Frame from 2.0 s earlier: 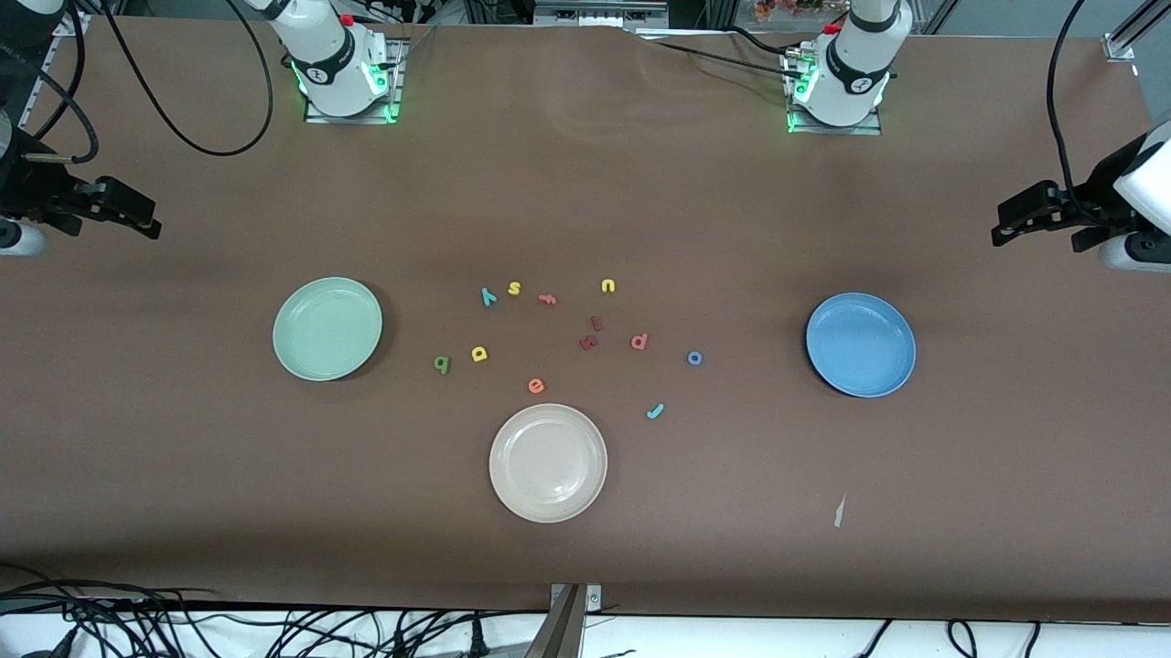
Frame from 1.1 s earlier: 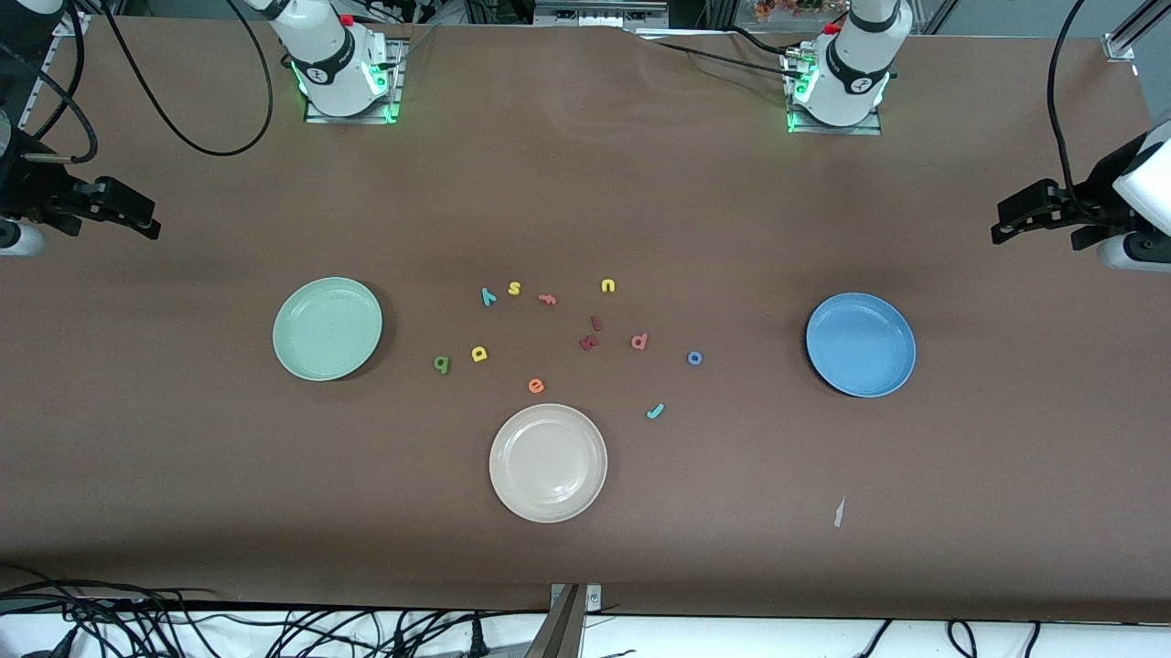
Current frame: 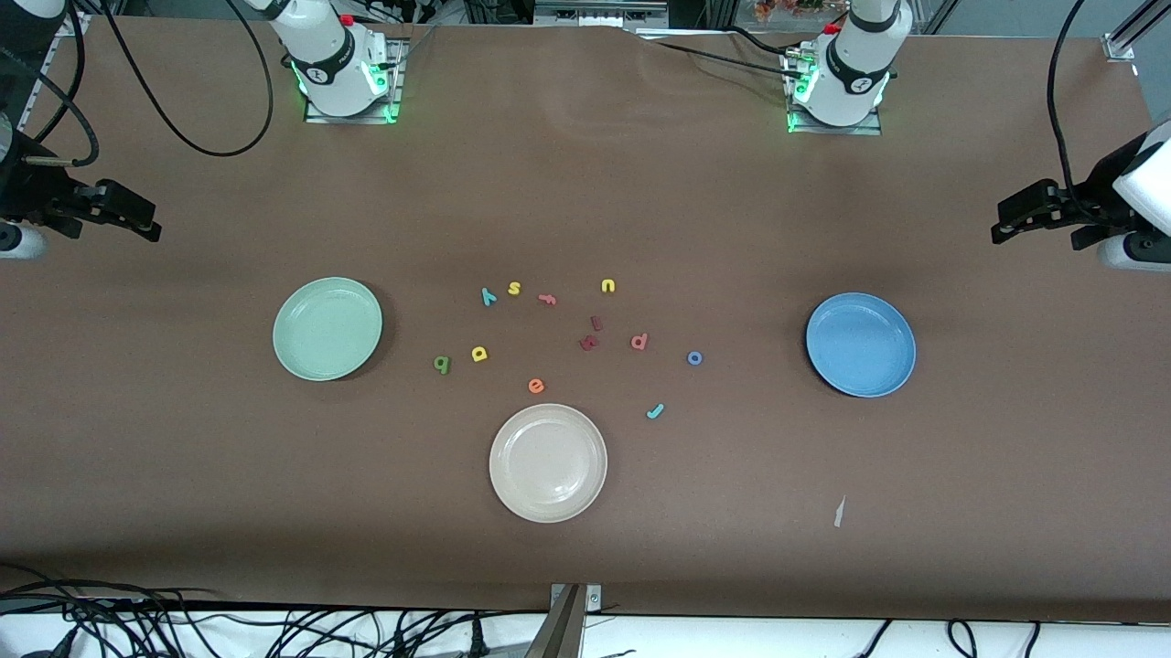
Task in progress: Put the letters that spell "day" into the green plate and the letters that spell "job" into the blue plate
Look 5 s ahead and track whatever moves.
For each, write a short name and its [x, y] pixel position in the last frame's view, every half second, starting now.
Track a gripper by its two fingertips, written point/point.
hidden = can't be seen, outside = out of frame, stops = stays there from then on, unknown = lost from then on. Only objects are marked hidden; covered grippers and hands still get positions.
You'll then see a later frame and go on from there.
robot's right gripper: [83, 232]/[155, 235] [76, 231]/[148, 235] [76, 231]/[148, 236] [76, 231]/[148, 236] [76, 231]/[148, 236] [76, 231]/[148, 236] [76, 231]/[148, 236] [76, 231]/[148, 236] [77, 231]/[149, 236] [80, 231]/[152, 235] [126, 232]/[195, 239]

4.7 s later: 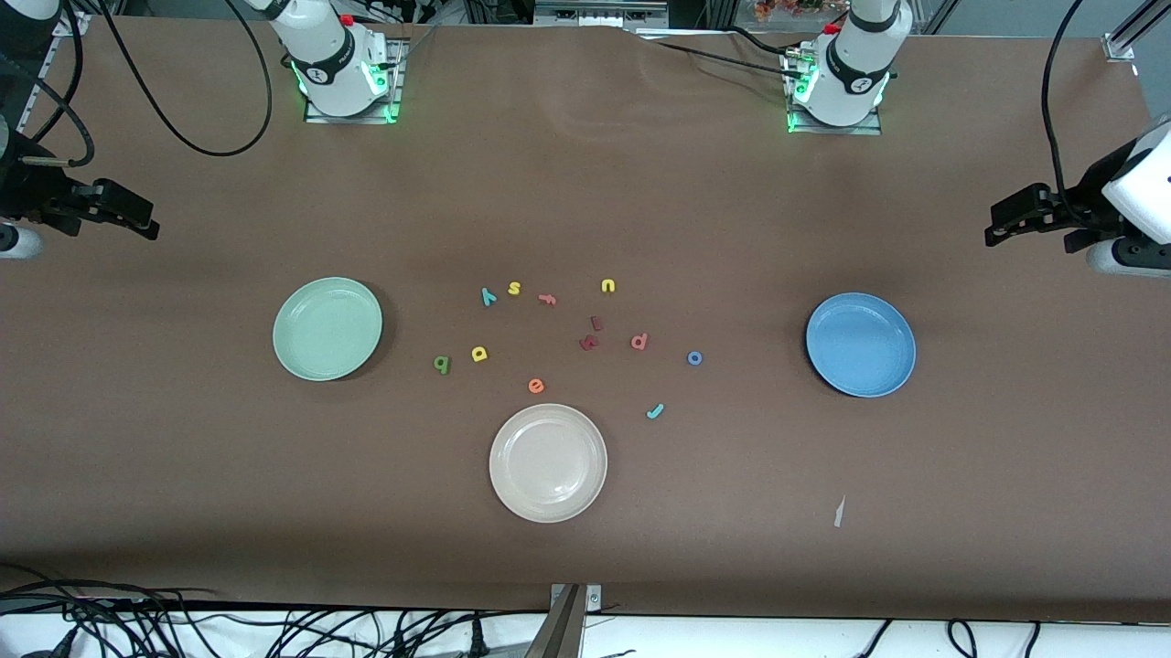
yellow letter a: [479, 353] [479, 353] [479, 353] [479, 353] hidden hidden hidden hidden hidden hidden [441, 364]
robot's left gripper: [989, 238]/[1063, 244] [984, 244]/[1057, 249] [940, 279]/[1007, 286] [841, 328]/[901, 338] [713, 357]/[765, 362] [680, 358]/[728, 361] [677, 354]/[720, 353] [679, 352]/[711, 351] [682, 352]/[702, 351] stops
robot's right gripper: [82, 229]/[154, 233] [173, 244]/[239, 256] [344, 286]/[396, 307] [419, 313]/[467, 330] [433, 328]/[474, 354] [453, 337]/[479, 371] [469, 332]/[491, 367] [471, 338]/[487, 364] [473, 340]/[486, 362] [472, 354]/[478, 365] [390, 329]/[399, 340]

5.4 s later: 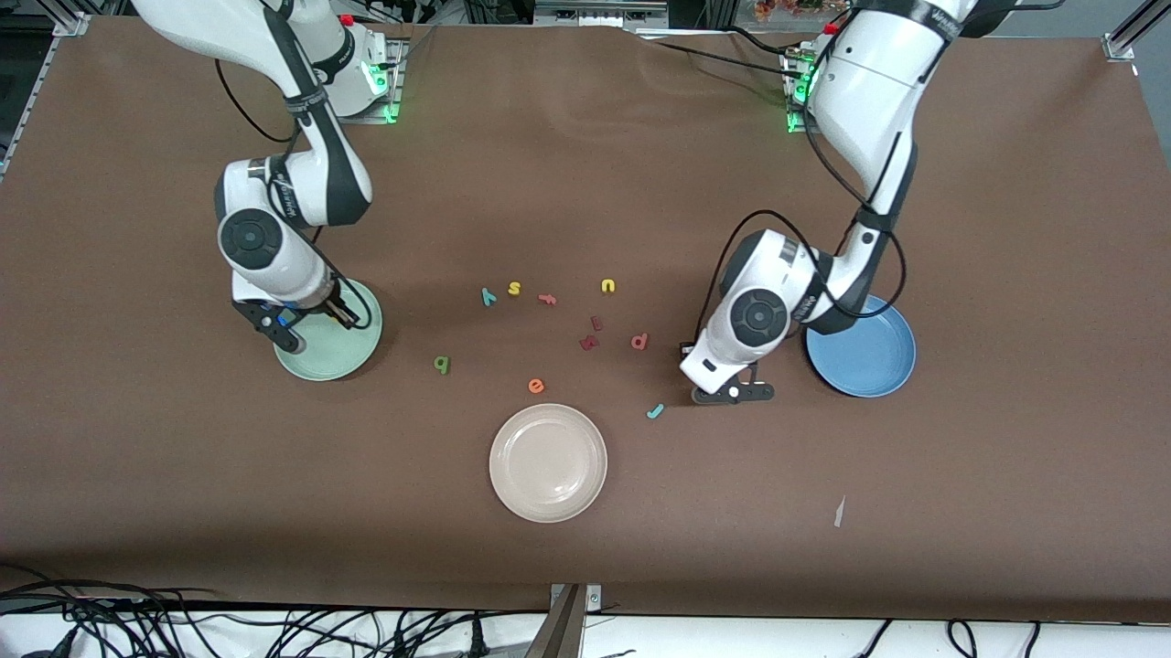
robot's left gripper: [704, 356]/[717, 355] [799, 355]/[813, 357] [859, 353]/[875, 358] [817, 350]/[864, 362] [709, 351]/[760, 353] [638, 347]/[686, 345] [620, 343]/[661, 343] [629, 344]/[654, 344] [634, 346]/[648, 346] [723, 356]/[738, 357] [818, 363]/[833, 366]
robot's right gripper: [335, 308]/[346, 318] [300, 286]/[335, 315] [308, 276]/[356, 308] [394, 329]/[437, 355] [426, 344]/[466, 367] [424, 348]/[458, 364] [424, 355]/[456, 368] [434, 360]/[446, 365] [360, 331]/[374, 336] [333, 310]/[349, 314] [331, 311]/[375, 329]

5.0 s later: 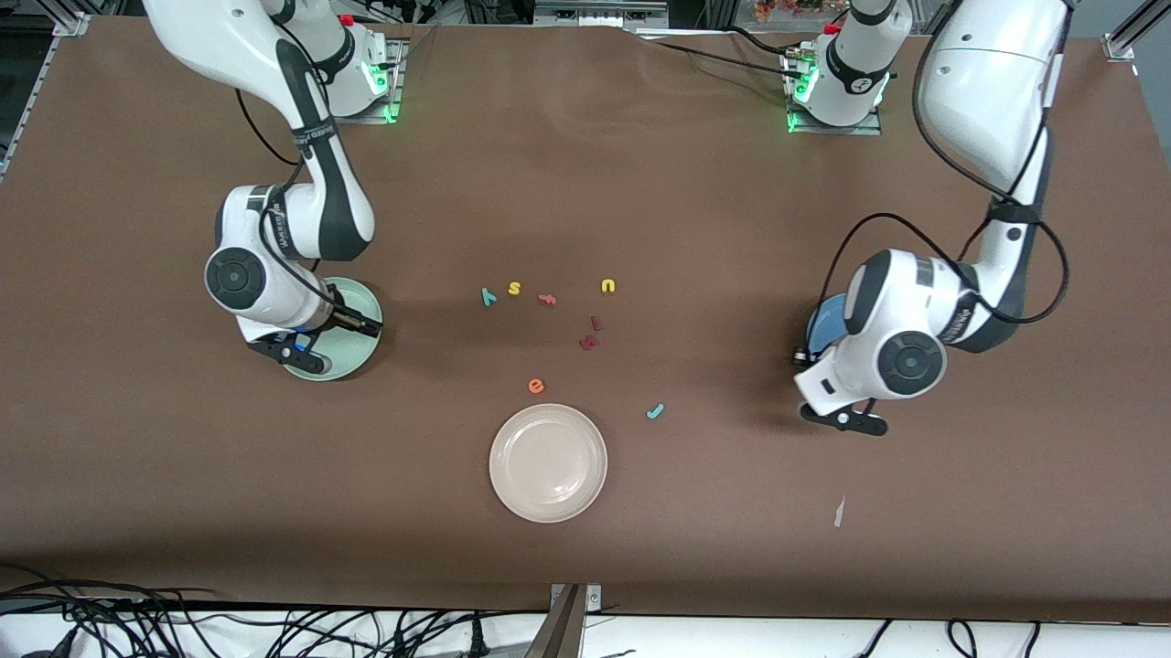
teal letter y: [487, 296] [487, 296] hidden hidden hidden hidden hidden hidden hidden hidden [318, 336]
robot's left gripper: [814, 362]/[829, 366] [847, 359]/[863, 363] [828, 363]/[875, 371] [729, 381]/[780, 374] [682, 400]/[727, 381] [649, 403]/[689, 377] [647, 415]/[683, 384] [642, 420]/[677, 389] [641, 416]/[671, 390] [645, 414]/[666, 396] [647, 414]/[665, 398]
robot's right gripper: [328, 310]/[371, 328] [416, 305]/[450, 338] [471, 289]/[488, 330] [477, 287]/[492, 328] [482, 279]/[497, 316] [488, 292]/[494, 307] [467, 297]/[475, 311] [348, 300]/[362, 312] [300, 309]/[318, 317] [274, 315]/[322, 333] [255, 316]/[314, 331]

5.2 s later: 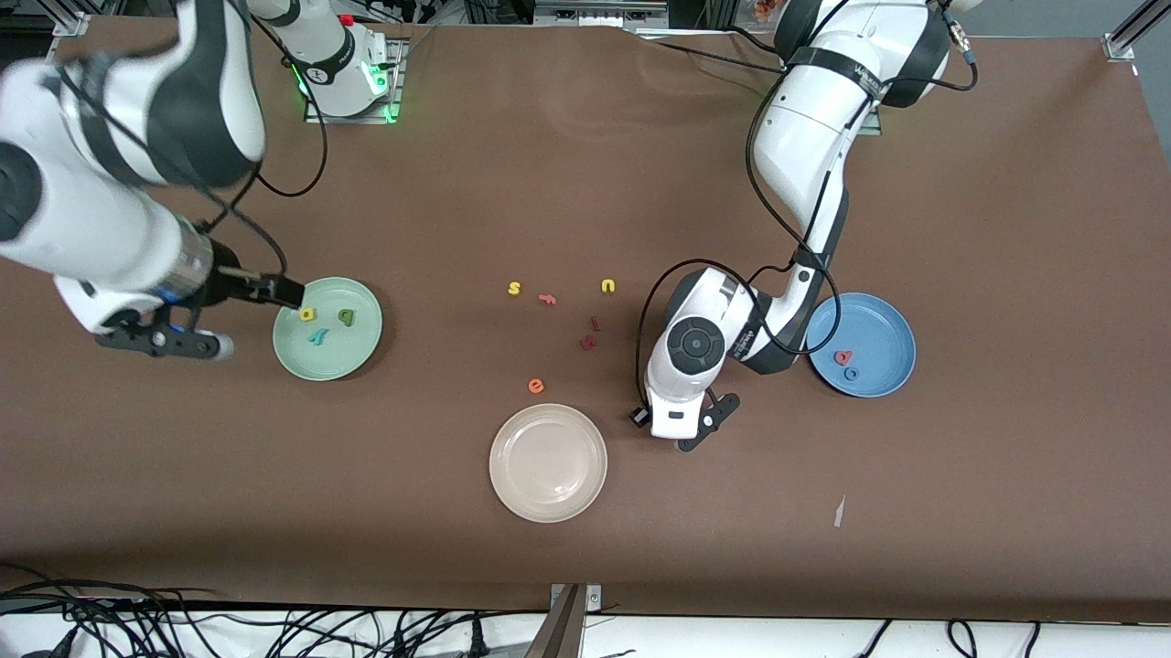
robot's left gripper: [648, 414]/[664, 399] [650, 412]/[664, 399] [650, 412]/[663, 400] [658, 415]/[672, 404] [713, 402]/[730, 394] [786, 367]/[805, 363] [845, 334]/[864, 332] [859, 333]/[897, 329] [903, 310]/[962, 304] [1002, 296]/[1064, 282] [1008, 240]/[1080, 233]
robot's right gripper: [229, 292]/[294, 301] [131, 279]/[204, 279] [98, 222]/[169, 221] [115, 234]/[188, 231] [103, 233]/[176, 231] stops

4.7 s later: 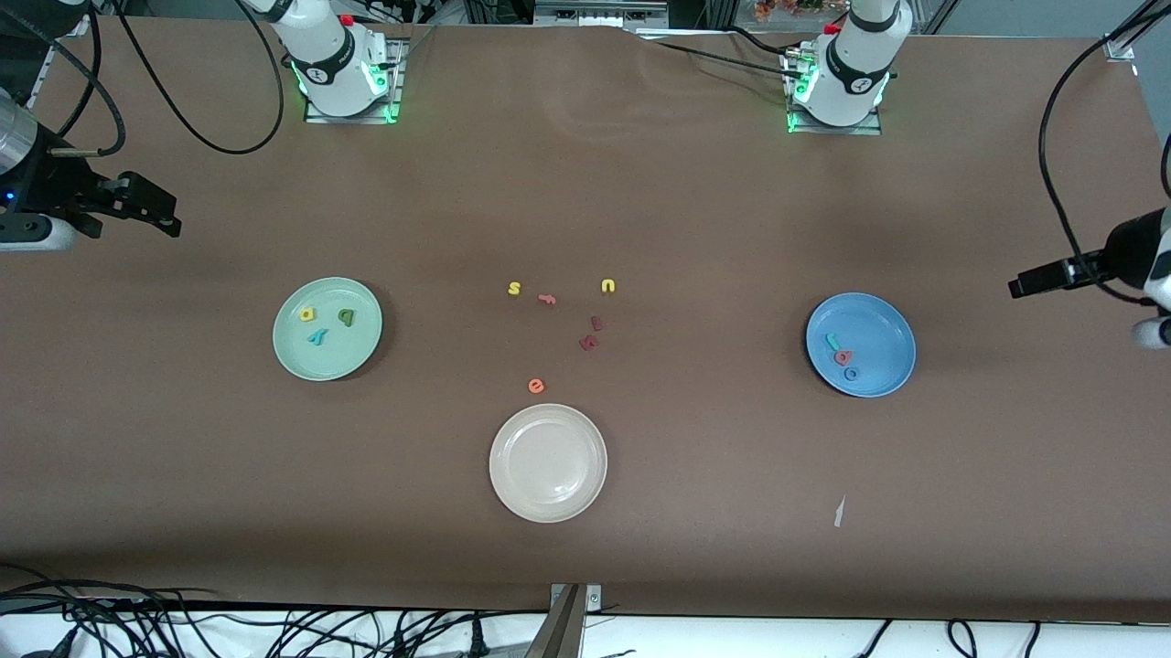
robot's left gripper: [1014, 288]/[1079, 275] [993, 234]/[1065, 228] [986, 230]/[1061, 233] stops

